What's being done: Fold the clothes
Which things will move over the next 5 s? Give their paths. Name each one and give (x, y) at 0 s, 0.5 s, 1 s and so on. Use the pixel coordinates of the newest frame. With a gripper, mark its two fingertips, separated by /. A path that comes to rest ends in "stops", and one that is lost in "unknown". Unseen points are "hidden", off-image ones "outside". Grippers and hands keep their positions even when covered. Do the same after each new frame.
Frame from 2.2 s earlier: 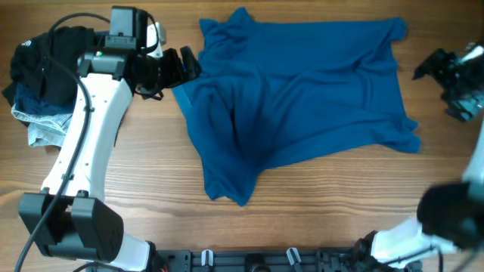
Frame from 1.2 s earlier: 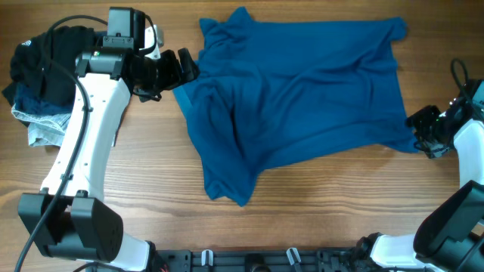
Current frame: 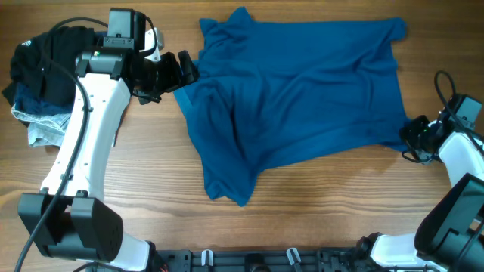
blue t-shirt: (291, 97) (296, 99) (299, 100) stops
robot's left gripper: (165, 89)/(198, 74) (164, 92)/(198, 77) (165, 119)/(197, 105) (200, 183)/(229, 175) (205, 203)/(222, 195) (214, 191)/(214, 191) (183, 174)/(183, 174) (181, 169)/(181, 168) (180, 166)/(181, 165) stops
robot's right gripper: (404, 135)/(409, 143) (406, 162)/(406, 162) (418, 158)/(432, 190) (415, 148)/(429, 181) (413, 145)/(427, 177) (413, 145)/(427, 177) (412, 145)/(427, 176) (400, 162)/(414, 188) (407, 184)/(407, 184) (404, 178)/(411, 193) (408, 179)/(409, 181)

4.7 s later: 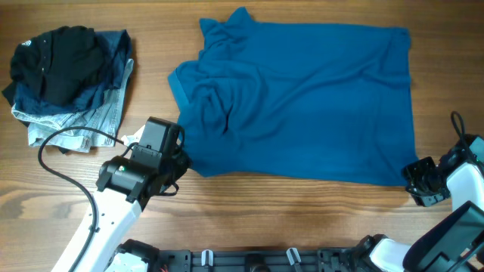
blue t-shirt: (301, 100) (300, 102) (300, 103) (297, 101) (292, 102) (290, 98) (293, 93) (295, 91) (295, 91) (293, 92) (290, 93)
robot's left gripper: (177, 164)/(178, 164) (177, 166)/(177, 166) (176, 176)/(177, 176) (172, 151)/(172, 151) (159, 149)/(159, 149) (158, 131)/(158, 131) (179, 101)/(179, 100) (175, 78)/(175, 78) (185, 77)/(186, 76) (172, 79)/(203, 62) (169, 20)/(209, 11)
robot's right gripper: (404, 176)/(412, 192) (407, 181)/(407, 182) (418, 183)/(418, 183) (438, 168)/(438, 168) (440, 169)/(440, 170) (447, 162)/(447, 162) (443, 145)/(443, 145) (418, 121)/(418, 121) (412, 122)/(413, 123) (406, 100)/(424, 121) (405, 46)/(433, 60)

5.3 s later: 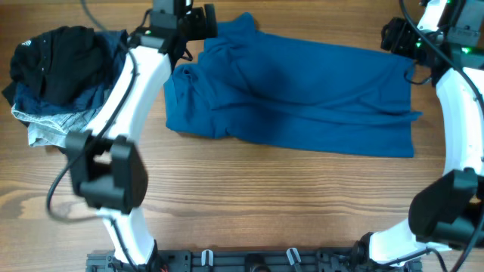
robot's left gripper: (176, 18)/(213, 16) (190, 14)/(222, 15) (196, 31)/(222, 30) (202, 31)/(202, 31) outside outside (195, 24)/(203, 22) (195, 42)/(213, 38) (203, 45)/(209, 43) (206, 41)/(206, 41) (199, 4)/(199, 4)
robot's right gripper: (384, 32)/(415, 40) (384, 44)/(415, 52) (385, 44)/(416, 52) (385, 44)/(416, 52) (383, 45)/(416, 54) (381, 47)/(414, 56) (380, 47)/(413, 56) (380, 48)/(413, 57) (380, 49)/(412, 58) (381, 45)/(414, 54) (383, 40)/(413, 50)

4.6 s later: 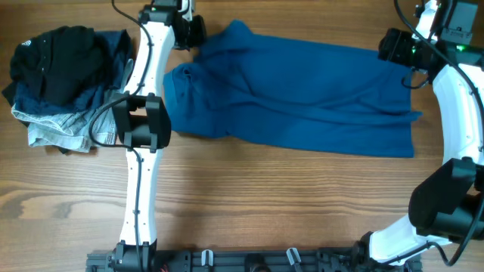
blue t-shirt: (287, 94) (286, 93) (286, 94) (286, 95) (286, 96) (286, 96) (286, 95) (286, 93) (286, 97) (286, 104) (285, 108)
robot's left gripper: (204, 36)/(204, 36) (199, 4)/(200, 4) (208, 7)/(208, 7) (207, 16)/(207, 16) (210, 18)/(210, 18) (209, 18)/(209, 18) (209, 17)/(209, 17) (203, 18)/(203, 18) (186, 23)/(186, 23) (182, 44)/(182, 44) (181, 63)/(182, 62)
robot's right gripper: (382, 43)/(415, 52) (386, 41)/(415, 52) (395, 58)/(418, 69) (404, 36)/(429, 48) (391, 51)/(411, 61) (388, 51)/(404, 58) (399, 57)/(399, 57) (408, 48)/(409, 48) (430, 74)/(430, 74) (429, 87)/(429, 88) (425, 100)/(425, 100)

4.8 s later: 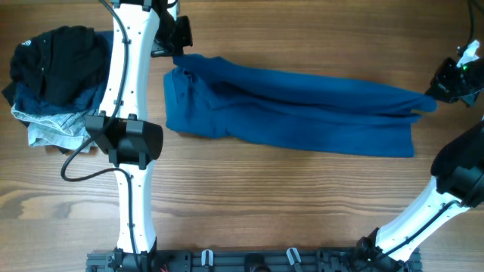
blue t-shirt: (286, 107) (283, 110) (281, 112) (279, 113) (279, 113) (300, 115) (292, 112) (281, 108) (268, 106) (257, 107) (257, 107)
robot's left gripper: (181, 54)/(181, 54) (180, 78)/(180, 78) (161, 80)/(194, 76) (135, 30)/(177, 20) (130, 28)/(173, 18) stops
robot's right gripper: (428, 94)/(428, 95) (420, 109)/(420, 110) (411, 102)/(434, 118) (396, 121)/(418, 136) (398, 130)/(399, 131) (425, 130)/(426, 131) (432, 117)/(433, 118) (371, 85)/(372, 86) (304, 91)/(305, 92) (275, 99)/(293, 101) (282, 106)/(298, 107)

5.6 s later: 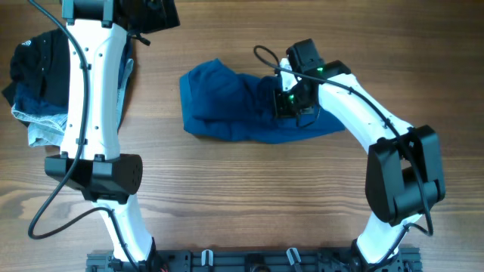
blue t-shirt: (257, 107) (255, 108) (250, 110) (250, 110) (250, 110) (250, 110) (251, 110) (237, 109) (245, 108) (263, 107) (263, 102)
robot's left gripper: (128, 27)/(171, 16) (128, 27)/(171, 16) (128, 30)/(171, 19) (140, 47)/(179, 38) (160, 78)/(193, 72) (172, 99)/(195, 92) (184, 101)/(199, 97) (202, 108)/(202, 108) (178, 84)/(179, 84) (254, 85)/(255, 85) (230, 68)/(231, 68)
robot's right gripper: (274, 113)/(274, 113) (249, 119)/(250, 118) (271, 106)/(301, 105) (299, 112)/(327, 112) (300, 107)/(330, 106) (303, 102)/(335, 101) (304, 104)/(335, 103) (303, 104)/(335, 103) (302, 102)/(333, 101) (302, 98)/(333, 99) (319, 101)/(322, 101)

